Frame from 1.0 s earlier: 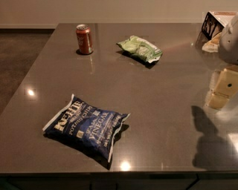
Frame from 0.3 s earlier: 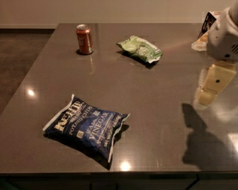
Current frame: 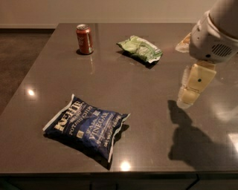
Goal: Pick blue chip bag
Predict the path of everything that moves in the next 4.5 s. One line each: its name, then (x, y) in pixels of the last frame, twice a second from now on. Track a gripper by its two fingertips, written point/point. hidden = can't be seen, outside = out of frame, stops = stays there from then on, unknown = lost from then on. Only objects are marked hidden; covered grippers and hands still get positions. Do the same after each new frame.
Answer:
blue chip bag: (86, 127) (86, 127) (86, 127) (86, 127) (86, 127) (86, 127) (86, 126) (82, 122) (81, 122) (89, 106)
robot gripper: (183, 106)/(178, 49) (161, 116)/(154, 58) (145, 129)/(137, 69) (131, 144)/(124, 80) (120, 151)/(115, 87) (114, 155)/(111, 93) (110, 158)/(108, 98) (107, 147)/(106, 114) (106, 132)/(105, 124) (110, 111)/(109, 105)

